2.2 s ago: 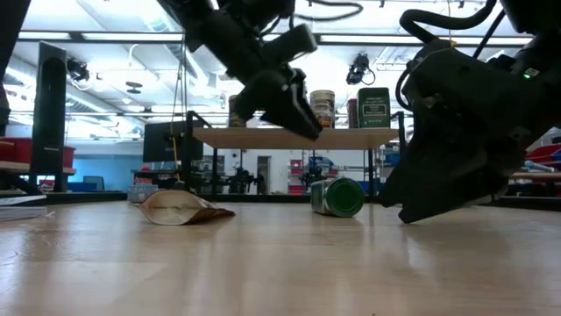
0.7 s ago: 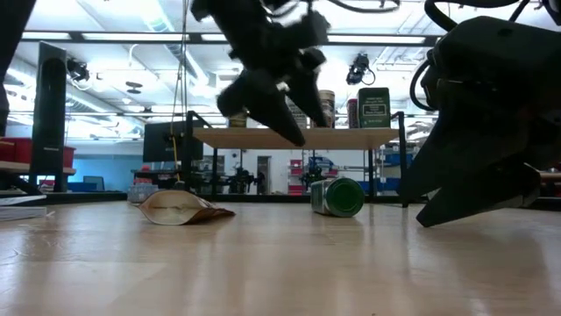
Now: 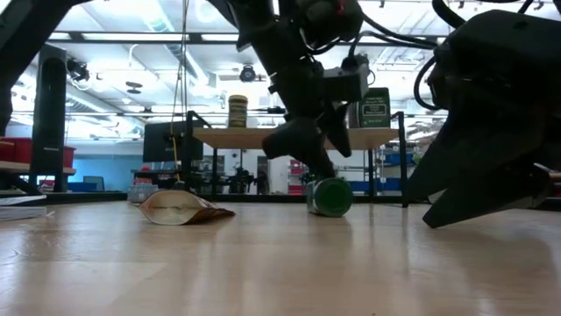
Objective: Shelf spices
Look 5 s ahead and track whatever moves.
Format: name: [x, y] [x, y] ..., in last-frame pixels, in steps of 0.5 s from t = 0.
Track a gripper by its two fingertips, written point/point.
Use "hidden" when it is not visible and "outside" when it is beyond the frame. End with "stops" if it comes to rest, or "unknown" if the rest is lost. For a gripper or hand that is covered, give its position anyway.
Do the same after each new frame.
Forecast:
green-lidded oregano jar: [330, 197] [339, 200] [339, 200] [339, 200] [339, 200] [339, 200] [342, 200] [350, 201] [355, 201] [355, 200] [339, 200]
robot's left gripper: [348, 158]/[332, 183] [363, 146]/[346, 171] [358, 107]/[337, 117] [305, 137]/[292, 149] [312, 161]/[302, 180] [320, 184]/[309, 205] [298, 202]/[285, 221] [307, 197]/[293, 215] [334, 173]/[335, 182] [339, 146]/[353, 157] [311, 174]/[313, 193]
robot's right gripper: [408, 198]/[427, 226] [418, 200]/[437, 230] [442, 190]/[456, 233] [437, 189]/[451, 231] [407, 142]/[416, 202] [351, 150]/[367, 189] [371, 206]/[386, 226] [428, 200]/[443, 233] [468, 221]/[478, 245] [494, 234]/[514, 251] [443, 251]/[465, 253]

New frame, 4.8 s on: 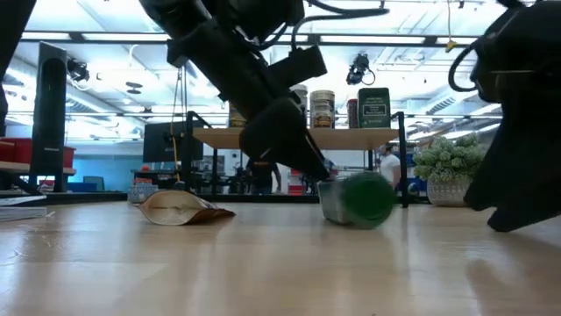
green-lidded oregano jar: [355, 200] [315, 199] [315, 199] [340, 201] [348, 201] [379, 201] [386, 201] [359, 202] [340, 201] stops
robot's left gripper: [321, 165]/[325, 183] [315, 159]/[320, 175] [273, 189]/[272, 205] [329, 142]/[339, 131] [291, 181]/[300, 182] [349, 168]/[372, 148] [347, 165]/[368, 149] [302, 130]/[313, 124] [271, 166]/[276, 167] [266, 170]/[268, 177] [235, 146]/[238, 139]
robot's right gripper: [485, 232]/[510, 250] [415, 250]/[439, 233] [389, 237]/[418, 219] [469, 225]/[491, 202] [481, 209]/[499, 189] [457, 193]/[475, 174] [448, 157]/[472, 166] [342, 223]/[395, 227] [298, 202]/[361, 218] [443, 106]/[427, 98] [369, 113]/[341, 111]

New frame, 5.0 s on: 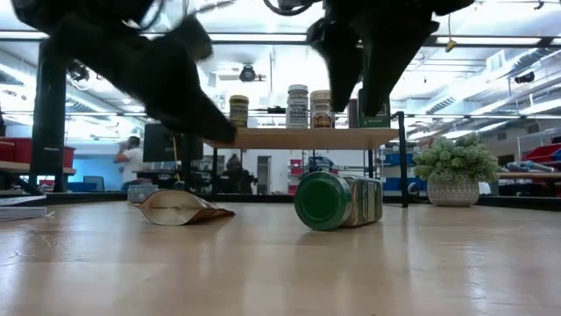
green-lidded oregano jar: [340, 201] [342, 201] [344, 201] [346, 201] [330, 163] [313, 124] [296, 86] [288, 121] [280, 156] [277, 169] [277, 169]
robot's left gripper: [235, 146]/[238, 139] [207, 112]/[211, 91] [204, 112]/[208, 87] [203, 112]/[208, 87] [203, 113]/[207, 88] [199, 110]/[200, 87] [186, 99]/[184, 78] [190, 91]/[188, 67] [190, 90]/[189, 65] [189, 91]/[188, 65] [187, 96]/[185, 72]
robot's right gripper: [369, 113]/[341, 111] [361, 132]/[314, 139] [379, 170]/[309, 166] [376, 212]/[314, 201] [354, 220]/[318, 213] [268, 134]/[258, 136] [260, 66]/[270, 78] [272, 116]/[283, 123] [254, 118]/[272, 130] [259, 90]/[278, 102] [311, 39]/[333, 51]

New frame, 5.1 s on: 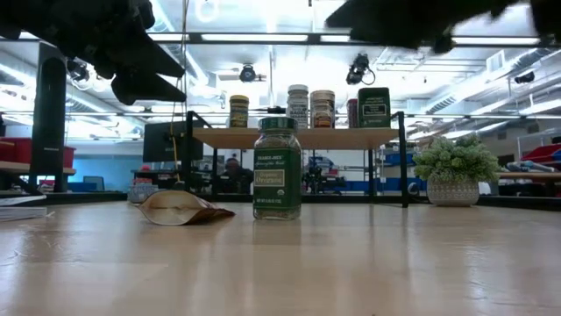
robot's left gripper: [186, 98]/[185, 74] [189, 91]/[189, 65] [192, 85]/[190, 59] [190, 90]/[188, 65] [190, 89]/[185, 66] [189, 87]/[178, 62] [190, 85]/[180, 59] [190, 85]/[179, 58] [190, 85]/[178, 59] [190, 84]/[178, 58] [189, 84]/[174, 56]
robot's right gripper: [323, 28]/[344, 41] outside outside/[295, 25] outside/[210, 4] outside outside outside outside [313, 19]/[313, 19] outside [477, 192]/[477, 192]

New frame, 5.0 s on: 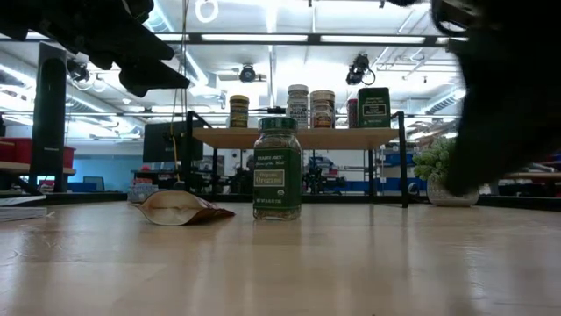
robot's left gripper: [189, 84]/[174, 56] [188, 84]/[173, 53] [188, 84]/[173, 53] [189, 83]/[173, 54] [188, 84]/[172, 55] [188, 85]/[172, 56] [187, 84]/[170, 54] [187, 84]/[170, 54] [187, 84]/[170, 54] [183, 93]/[165, 67] [183, 93]/[165, 66]
robot's right gripper: [463, 192]/[464, 192] [355, 165]/[361, 166] [247, 156]/[267, 161] [266, 179]/[286, 180] [338, 186]/[358, 184] [297, 152]/[324, 159] [232, 150]/[283, 163] [236, 184]/[297, 197] [242, 193]/[298, 205] [254, 197]/[309, 207] [298, 205]/[348, 205]

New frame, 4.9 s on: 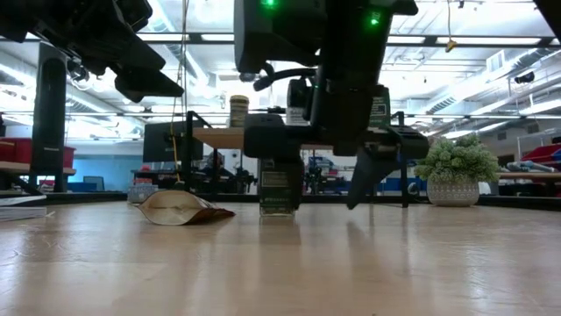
green-lidded oregano jar: [278, 172] [277, 172] [277, 172] [277, 172] [277, 172] [276, 172] [275, 172] [259, 135] [241, 91] [237, 66] [245, 77]
robot's left gripper: [183, 93]/[165, 66] [183, 93]/[165, 66] [183, 93]/[165, 66] [183, 93]/[165, 66] [183, 93]/[165, 66] [183, 93]/[165, 66] [183, 93]/[164, 67] [184, 91]/[163, 68] [178, 72]/[155, 50] [157, 72]/[135, 51] [148, 77]/[121, 52]
robot's right gripper: [296, 207]/[347, 208] [308, 205]/[355, 205] [283, 211]/[335, 218] [256, 198]/[306, 208] [249, 193]/[294, 200] [255, 196]/[297, 199] [255, 195]/[292, 197] [251, 179]/[282, 181] [226, 111]/[253, 116] [221, 78]/[244, 84] [238, 98]/[258, 102]

